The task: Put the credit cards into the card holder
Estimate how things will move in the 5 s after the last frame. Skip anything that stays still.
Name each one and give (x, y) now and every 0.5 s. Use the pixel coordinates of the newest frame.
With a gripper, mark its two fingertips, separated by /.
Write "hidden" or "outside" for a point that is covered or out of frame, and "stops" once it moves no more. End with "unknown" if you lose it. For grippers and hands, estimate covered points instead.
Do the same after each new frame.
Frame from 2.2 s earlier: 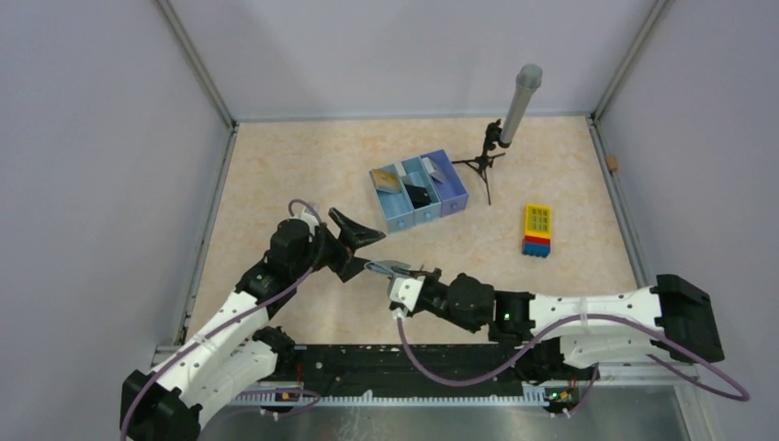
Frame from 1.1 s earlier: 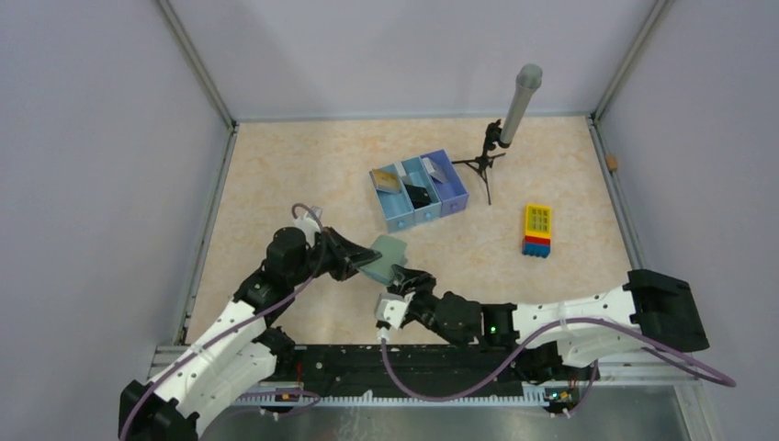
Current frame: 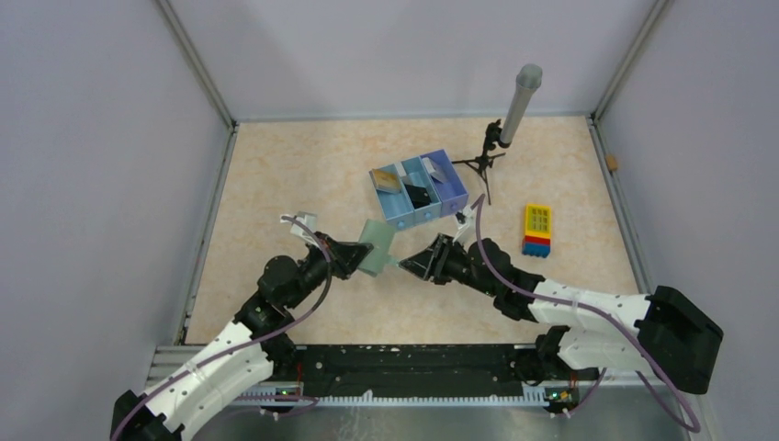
green card holder: (376, 247) (375, 246) (374, 245) (374, 245) (372, 246) (377, 255) (387, 266) (390, 271) stops
robot's left gripper: (369, 243)/(370, 244) (368, 242)/(369, 242) (367, 241)/(368, 242) (367, 242)/(368, 242) (366, 242)/(367, 242) (376, 256)/(377, 256) (385, 264)/(386, 265) (389, 268)/(390, 268) stops
robot's right gripper: (401, 261)/(408, 262) (400, 263)/(405, 264) (401, 263)/(404, 264) (400, 260)/(402, 260) (399, 258)/(399, 258) (399, 263)/(399, 263) (400, 269)/(400, 269) stops

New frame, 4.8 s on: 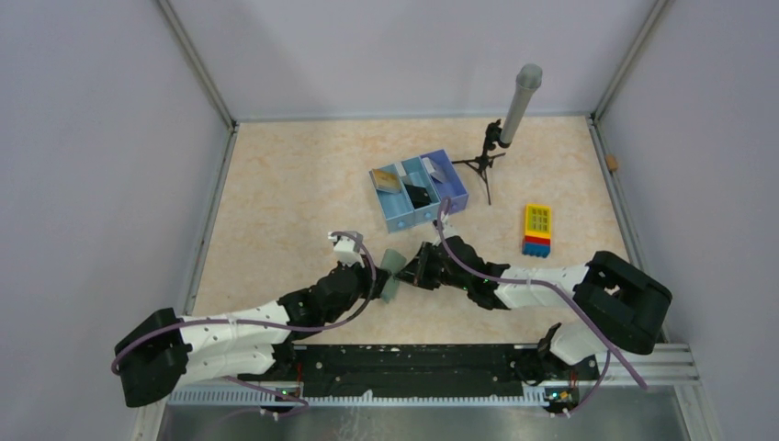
robot's right gripper: (396, 274)/(396, 274) (395, 273)/(397, 274) (395, 270)/(397, 271) (403, 267)/(409, 268) (410, 286)/(415, 287) (406, 288)/(409, 289) (408, 291)/(408, 292) (405, 284)/(405, 284) (400, 281)/(400, 281) stops

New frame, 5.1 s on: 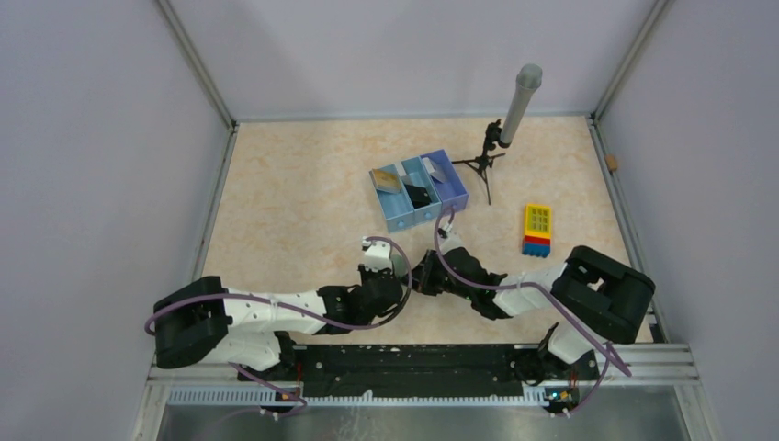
robot's right gripper: (400, 278)/(400, 278) (398, 279)/(398, 279) (398, 277)/(398, 277) (395, 276)/(395, 276) (393, 274)/(393, 274) (392, 273)/(392, 273) (394, 270)/(394, 270) (393, 269)/(393, 269) (393, 268)/(393, 268) stops

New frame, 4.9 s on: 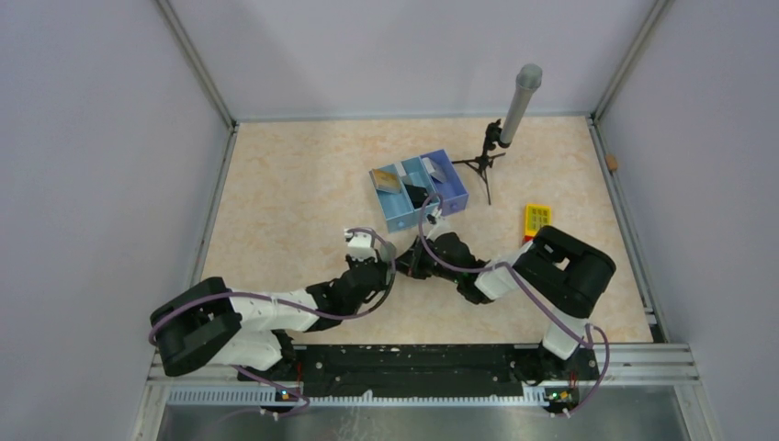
green card holder: (383, 267) (394, 272) (406, 277) (417, 280) stops
robot's left gripper: (386, 266)/(388, 266) (392, 270)/(394, 269) (402, 274)/(404, 274) (414, 278)/(416, 278) stops
robot's right gripper: (388, 264)/(388, 264) (401, 269)/(401, 269) (421, 280)/(421, 280) (427, 283)/(427, 283) (427, 282)/(427, 282) (424, 279)/(424, 279) stops

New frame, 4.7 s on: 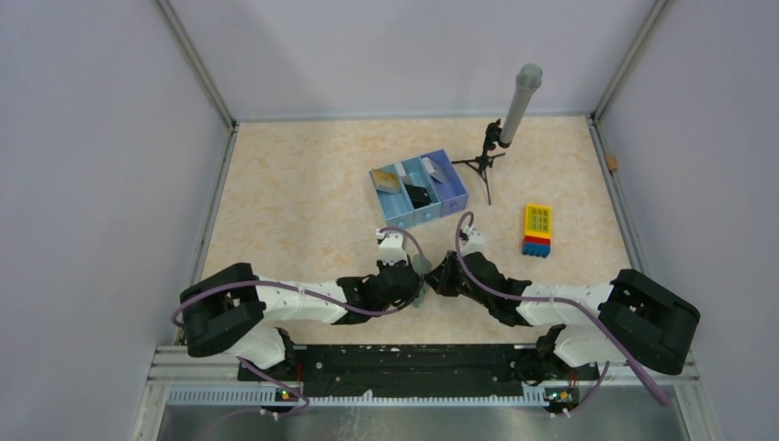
robot's right gripper: (425, 276)/(425, 276) (423, 275)/(423, 275) (425, 276)/(425, 276) (424, 278)/(424, 278) (441, 285)/(441, 285) (447, 289)/(459, 292) (434, 287)/(443, 288) (432, 279)/(438, 280) stops

